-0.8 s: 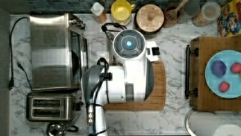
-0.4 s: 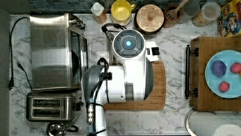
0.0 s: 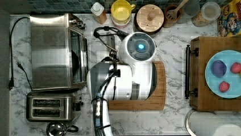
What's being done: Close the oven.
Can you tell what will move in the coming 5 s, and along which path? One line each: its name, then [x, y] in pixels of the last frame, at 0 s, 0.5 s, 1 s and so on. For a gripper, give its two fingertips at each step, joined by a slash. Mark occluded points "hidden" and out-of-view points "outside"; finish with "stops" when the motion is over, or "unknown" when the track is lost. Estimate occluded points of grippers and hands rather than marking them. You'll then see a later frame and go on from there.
glass toaster oven door: [101, 59] [101, 59] [101, 59] [101, 59] [101, 59] [101, 59] [101, 59] [101, 59] [100, 59] [96, 58] [89, 58]
gripper: [125, 59]/[122, 58] [130, 55]/[127, 55] [138, 62]/[135, 62] [130, 58]/[128, 58] [122, 59]/[119, 59] [119, 62]/[117, 62] [118, 61]/[115, 61] [118, 62]/[115, 62] [115, 62]/[113, 62] [110, 60]/[107, 61] [94, 60]/[90, 61]

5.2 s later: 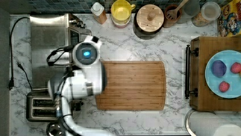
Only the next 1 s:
glass toaster oven door: [86, 57] [77, 57] [76, 57]
gripper: [86, 60]/[83, 61] [76, 62]/[72, 63] [71, 71]/[67, 72]

